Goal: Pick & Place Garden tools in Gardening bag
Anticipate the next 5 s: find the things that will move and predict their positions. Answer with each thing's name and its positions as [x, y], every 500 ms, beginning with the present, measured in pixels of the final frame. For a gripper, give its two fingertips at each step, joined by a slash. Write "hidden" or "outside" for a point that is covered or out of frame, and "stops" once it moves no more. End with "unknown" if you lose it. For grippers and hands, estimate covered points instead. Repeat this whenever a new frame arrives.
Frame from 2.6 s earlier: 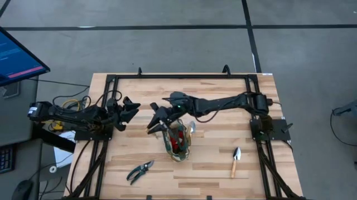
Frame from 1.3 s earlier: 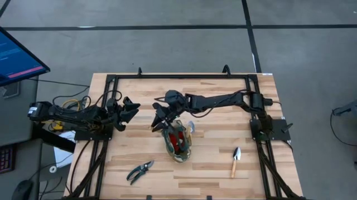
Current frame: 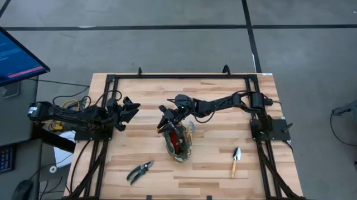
narrow trowel with wooden handle: [235, 162] [235, 162] [235, 162] [235, 162] [235, 162] [235, 162] [235, 162] [235, 162] [235, 162] [235, 161] [209, 159]
robot's right gripper: [157, 132]/[156, 130] [158, 132]/[156, 129] [162, 133]/[159, 128] [177, 112]/[177, 105] [213, 126]/[217, 120] [233, 167]/[230, 159] [240, 172]/[234, 164] [236, 173]/[230, 166] [235, 172]/[230, 166] [228, 169]/[226, 167] [197, 157]/[196, 154]

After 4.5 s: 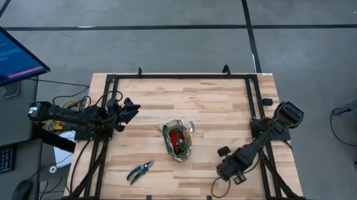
narrow trowel with wooden handle: [235, 161] [209, 159] [183, 157] [163, 153] [165, 147] [165, 149] [166, 146] stops
robot's right gripper: [228, 169]/[226, 167] [197, 157]/[196, 154] [166, 151]/[164, 148] [158, 158]/[156, 156] [160, 148]/[158, 146] [160, 152]/[157, 150] [162, 148]/[160, 146] [163, 149]/[161, 147] [164, 148]/[162, 146] [165, 148]/[163, 146] [167, 148]/[162, 142]

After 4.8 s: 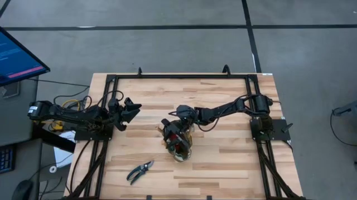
wide trowel with wooden handle: [190, 133] [190, 133] [190, 133] [190, 133] [190, 133] [190, 133] [190, 133] [190, 133] [194, 131] [200, 129] [205, 127]
robot's left gripper: [141, 105]/[139, 109] [141, 105]/[139, 109] [141, 105]/[139, 109] [140, 101]/[139, 105] [140, 100]/[139, 104] [140, 100]/[139, 104] [139, 97]/[138, 100] stops
robot's right gripper: [165, 148]/[162, 144] [169, 144]/[163, 136] [186, 117]/[188, 108] [206, 123]/[213, 119] [193, 133]/[200, 131] [192, 123]/[197, 118] [194, 121]/[194, 119] [187, 125]/[187, 125] [199, 124]/[199, 124] [211, 118]/[211, 118] [207, 126]/[211, 124]

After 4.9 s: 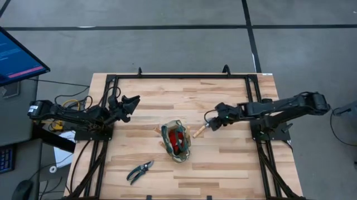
wide trowel with wooden handle: [205, 127] [204, 128] [203, 129] [204, 130] [205, 130] [206, 129] [205, 129] [206, 129] [209, 125] [211, 120] [211, 110]
robot's right gripper: [209, 124]/[212, 122] [197, 128]/[200, 126] [205, 136]/[207, 133] [196, 126]/[197, 124] [194, 131]/[195, 129] [205, 140]/[206, 137] [207, 128]/[211, 125] [203, 128]/[209, 124] [207, 128]/[209, 127] [208, 124]/[209, 123] [210, 112]/[212, 111]

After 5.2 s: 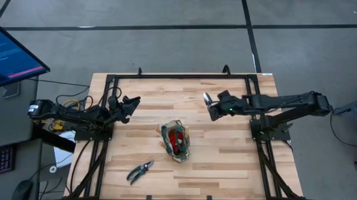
wide trowel with wooden handle: [211, 106] [209, 102] [206, 106] [204, 123] [201, 137] [197, 143] [195, 138] [193, 133] [197, 129] [193, 136] [190, 133]
robot's right gripper: [210, 108]/[211, 107] [208, 102]/[209, 101] [205, 108]/[205, 106] [203, 129]/[203, 127] [201, 140]/[200, 138] [193, 150]/[193, 148] [189, 144]/[188, 142] [191, 136]/[191, 134] [199, 129]/[198, 127] [194, 138]/[193, 136] [184, 146]/[183, 144]

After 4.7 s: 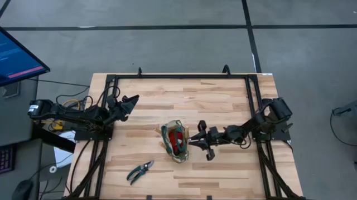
wide trowel with wooden handle: [189, 141] [191, 128] [193, 116] [189, 112] [182, 118] [182, 120] [182, 121] [180, 123] stops
robot's right gripper: [188, 142]/[188, 140] [185, 143]/[184, 140] [197, 107]/[197, 105] [187, 113]/[186, 111] [182, 118]/[181, 117] [183, 120]/[181, 119] [181, 121]/[179, 119] [180, 123]/[178, 121] [179, 125]/[178, 123] [181, 124]/[178, 121] [182, 124]/[178, 120]

